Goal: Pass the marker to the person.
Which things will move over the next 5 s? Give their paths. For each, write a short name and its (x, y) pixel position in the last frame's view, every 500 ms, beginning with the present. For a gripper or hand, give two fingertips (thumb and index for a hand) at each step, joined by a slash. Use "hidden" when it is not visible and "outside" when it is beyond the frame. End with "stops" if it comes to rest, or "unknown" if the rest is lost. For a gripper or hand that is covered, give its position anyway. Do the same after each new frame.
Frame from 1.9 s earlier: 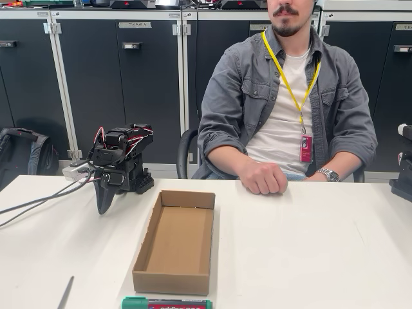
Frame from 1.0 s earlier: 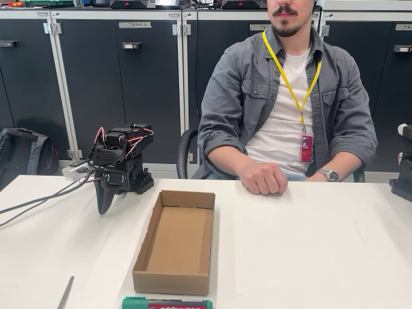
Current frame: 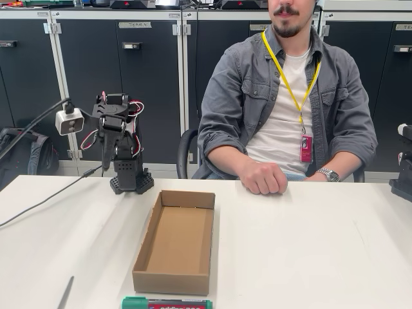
gripper: (105, 174)/(106, 174) (141, 147)/(141, 146) (173, 163)/(173, 162) (129, 166)/(130, 166) (103, 224)/(103, 224) (112, 254)/(112, 254) (122, 260)/(122, 260) (125, 280)/(125, 280) (159, 278)/(159, 278) (162, 280)/(162, 280) (160, 280)/(162, 280)

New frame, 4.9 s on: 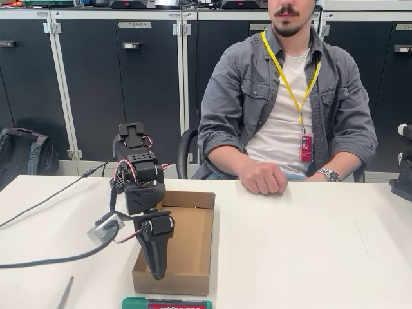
green-capped marker: (167, 304) (167, 304) (167, 304) (147, 305) (118, 291) (108, 282) stops
person's hand: (278, 182)/(281, 191) (278, 182)/(281, 191) (230, 253)/(225, 269) (177, 290)/(172, 304) (144, 293)/(129, 296) (222, 253)/(202, 289) (309, 187)/(298, 209) (287, 171)/(281, 181) (277, 167)/(273, 180) (272, 162)/(271, 179) (267, 156)/(268, 178)
gripper: (161, 280)/(163, 280) (154, 280)/(157, 281) (147, 287)/(150, 287) (140, 296)/(143, 295) (136, 297)/(138, 299) (136, 272)/(137, 274) (141, 231)/(141, 231) (117, 226)/(117, 226) (111, 238)/(112, 243) (91, 254)/(85, 261) (84, 271)/(71, 278)

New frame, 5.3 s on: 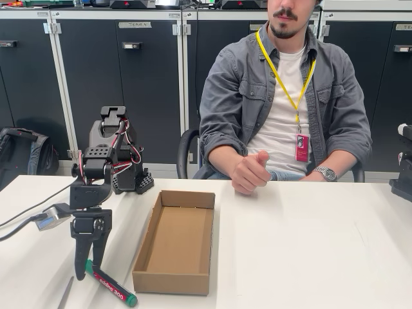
green-capped marker: (108, 282) (108, 282) (108, 282) (108, 282) (108, 282) (107, 283) (106, 281) (110, 265) (107, 244) (83, 241) (55, 254)
person's hand: (265, 154)/(268, 178) (265, 153)/(268, 178) (265, 153)/(268, 178) (265, 153)/(268, 178) (265, 153)/(268, 178) (265, 153)/(268, 178) (266, 137)/(277, 151) (250, 121)/(293, 125) (234, 120)/(296, 125) (229, 124)/(294, 130) (230, 127)/(295, 134)
gripper: (92, 275)/(77, 283) (106, 273)/(88, 284) (112, 271)/(92, 287) (105, 272)/(81, 290) (101, 273)/(77, 290) (94, 276)/(82, 283) (94, 274)/(87, 278) (105, 254)/(98, 257) (109, 222)/(103, 224) (113, 189)/(113, 189) (118, 195)/(113, 198)

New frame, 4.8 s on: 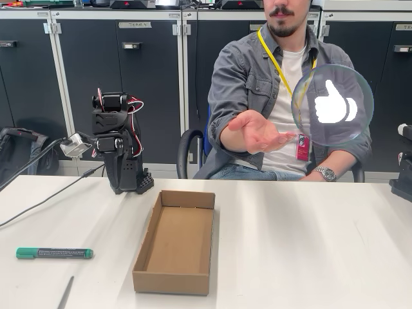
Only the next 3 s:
person's hand: (230, 127)/(294, 134) (231, 127)/(296, 135) (230, 130)/(295, 138) (231, 133)/(295, 141) (231, 134)/(296, 143) (232, 136)/(295, 147) (232, 137)/(295, 148)
gripper: (116, 191)/(115, 191) (112, 201)/(101, 211) (90, 225)/(73, 236) (90, 238)/(72, 251) (87, 236)/(68, 252) (86, 238)/(69, 254) (74, 241)/(57, 255)

